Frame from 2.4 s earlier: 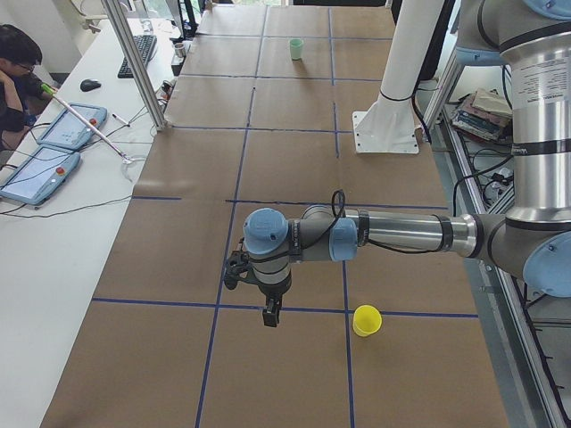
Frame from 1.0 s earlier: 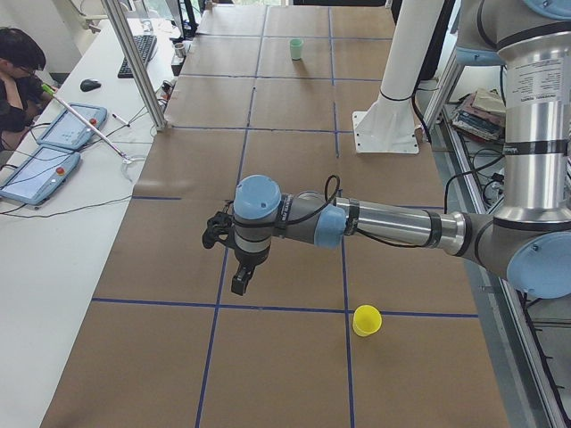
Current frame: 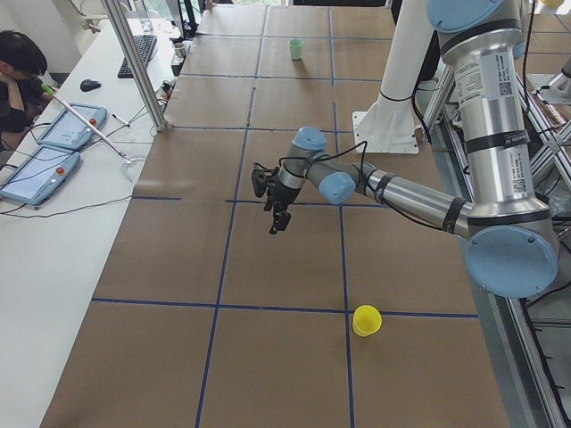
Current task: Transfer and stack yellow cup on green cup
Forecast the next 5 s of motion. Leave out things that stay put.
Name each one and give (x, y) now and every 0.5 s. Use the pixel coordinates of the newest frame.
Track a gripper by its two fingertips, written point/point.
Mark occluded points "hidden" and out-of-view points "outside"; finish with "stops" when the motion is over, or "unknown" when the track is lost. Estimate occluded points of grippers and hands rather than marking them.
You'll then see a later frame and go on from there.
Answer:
yellow cup: (367, 321) (367, 321) (367, 321) (367, 321) (367, 321) (367, 321) (367, 321) (367, 321) (368, 327) (369, 334) (367, 343)
robot's left gripper: (271, 234)/(266, 213) (296, 236)/(280, 221) (341, 248)/(315, 240) (366, 264)/(338, 258) (373, 288)/(345, 281) (380, 307)/(352, 298) (382, 318)/(353, 309) (381, 330)/(352, 320) (380, 339)/(352, 329) (376, 342)/(354, 334) (376, 361)/(353, 352)

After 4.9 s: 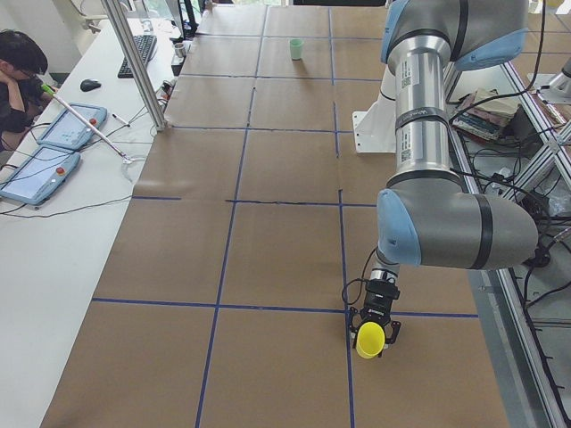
yellow cup: (370, 341) (350, 361) (310, 357) (258, 340) (213, 303) (174, 252) (183, 197) (198, 142) (213, 94) (230, 84) (238, 82)
robot's left gripper: (376, 358)/(354, 349) (357, 378)/(335, 366) (335, 413)/(313, 397) (284, 385)/(266, 369) (202, 325)/(193, 308) (173, 274)/(169, 256) (159, 191)/(165, 176) (180, 131)/(188, 120) (208, 106)/(214, 96) (226, 96)/(229, 87) (239, 94)/(242, 85)
robot's right gripper: (304, 5)/outside (304, 5)/outside (304, 5)/outside (304, 6)/outside (305, 6)/outside (305, 6)/outside (302, 6)/outside (295, 7)/(293, 1) (281, 12)/(279, 5) (267, 22)/(267, 16) (257, 31)/(259, 25)

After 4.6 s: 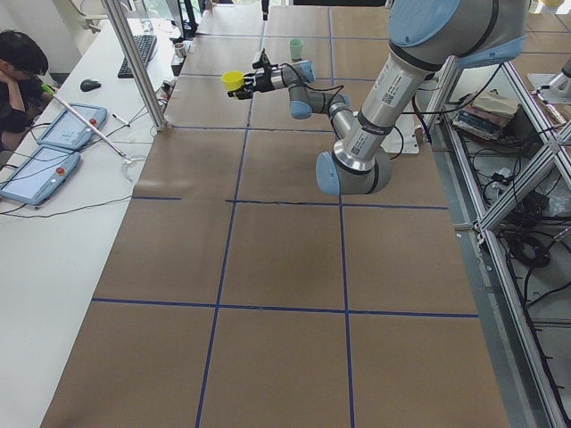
yellow cup: (233, 82) (239, 82) (246, 82) stops
robot's left gripper: (228, 96)/(232, 86) (241, 94)/(243, 85) (245, 94)/(248, 85) (245, 94)/(248, 85) (245, 94)/(248, 85) (245, 95)/(248, 86) stops
robot's right gripper: (265, 24)/(266, 18) (255, 34)/(258, 27) (243, 55)/(247, 46) (245, 73)/(249, 61) (248, 80)/(251, 68) (250, 82)/(252, 71) (252, 84)/(253, 76) (252, 83)/(253, 77) (252, 83)/(253, 78) (253, 80)/(253, 80) (251, 78)/(251, 77)

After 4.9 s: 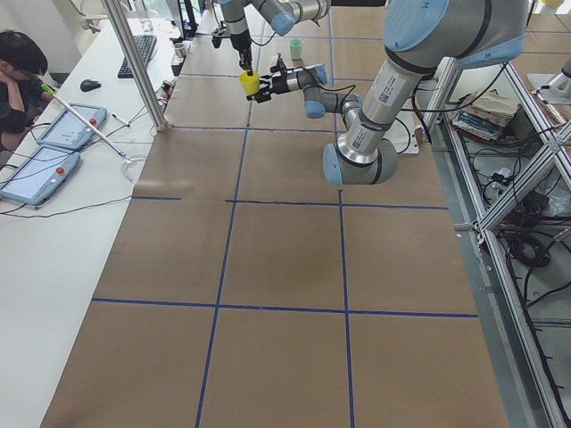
yellow cup: (250, 84) (241, 67) (232, 49) (243, 38) (267, 30) (288, 24) (297, 27) (297, 30) (295, 33) (296, 38) (296, 42)
robot's left gripper: (247, 99)/(250, 86) (247, 105)/(251, 93) (243, 110)/(248, 100) (217, 119)/(224, 107) (211, 134)/(218, 119) (225, 144)/(229, 128) (228, 144)/(232, 128) (229, 143)/(233, 127) (230, 142)/(234, 125) (230, 141)/(234, 124) (232, 146)/(237, 129)
robot's right gripper: (252, 79)/(252, 78) (237, 57)/(237, 57) (229, 42)/(229, 42) (242, 37)/(242, 37) (267, 26)/(267, 25) (287, 20)/(287, 20) (296, 23)/(296, 23) (294, 26)/(294, 26) (293, 28)/(293, 28) (295, 31)/(294, 30) (296, 31)/(293, 24)

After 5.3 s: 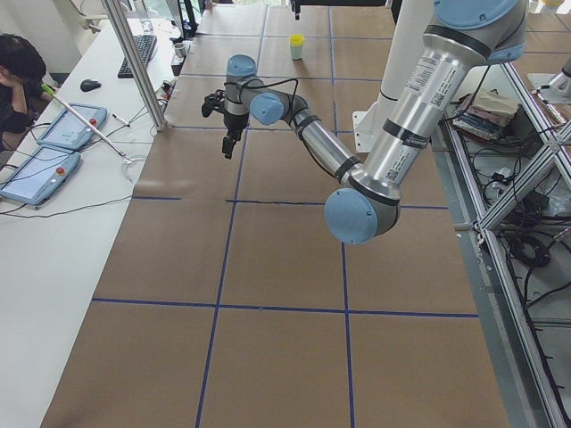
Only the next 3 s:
robot's left gripper: (228, 159)/(237, 143) (216, 204)/(230, 184) (239, 273)/(251, 245) (269, 306)/(276, 274) (272, 310)/(279, 278) stops
robot's right gripper: (297, 22)/(294, 14) (303, 7)/outside stops

